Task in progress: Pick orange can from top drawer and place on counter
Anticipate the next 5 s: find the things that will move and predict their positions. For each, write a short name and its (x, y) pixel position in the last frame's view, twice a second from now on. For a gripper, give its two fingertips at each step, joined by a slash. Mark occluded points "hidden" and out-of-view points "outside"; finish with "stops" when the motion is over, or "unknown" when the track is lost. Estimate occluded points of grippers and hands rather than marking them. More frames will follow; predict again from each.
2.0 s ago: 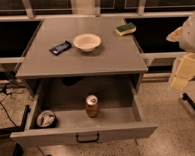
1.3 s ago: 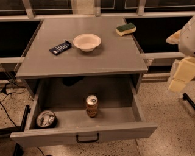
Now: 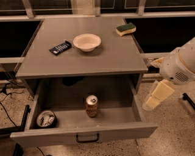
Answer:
robot gripper: (146, 108)/(151, 63) (138, 113)/(143, 72) (126, 119)/(133, 81) (120, 119)/(129, 83) (117, 121)/(127, 87) (111, 122)/(121, 90) (105, 120)/(115, 92) (101, 119)/(111, 93) (98, 118)/(107, 93) (94, 117)/(104, 93) (90, 118)/(99, 94)

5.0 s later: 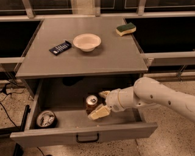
orange can: (92, 106) (92, 106) (92, 107) (91, 108) (91, 108) (91, 105) (91, 99) (91, 90) (91, 84) (95, 73) (97, 64)
robot gripper: (90, 118)/(99, 94) (86, 117)/(94, 94) (84, 114)/(90, 96) (84, 111)/(88, 98) (84, 111)/(88, 98) (84, 108)/(89, 95) (84, 101)/(89, 89) (84, 90)/(90, 78) (84, 83)/(90, 72) (86, 71)/(92, 60) (88, 60)/(94, 50)

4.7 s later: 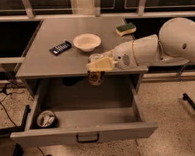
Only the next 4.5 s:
orange can: (96, 69) (97, 61) (98, 54) (98, 51) (98, 52) (97, 53) stops
robot gripper: (87, 66)/(93, 56) (89, 57)/(94, 48) (90, 50)/(95, 42) (90, 47)/(95, 39) (90, 48)/(95, 40) (89, 49)/(94, 41) (89, 50)/(94, 42) (89, 51)/(94, 43) (87, 52)/(95, 42) (85, 54)/(96, 41)

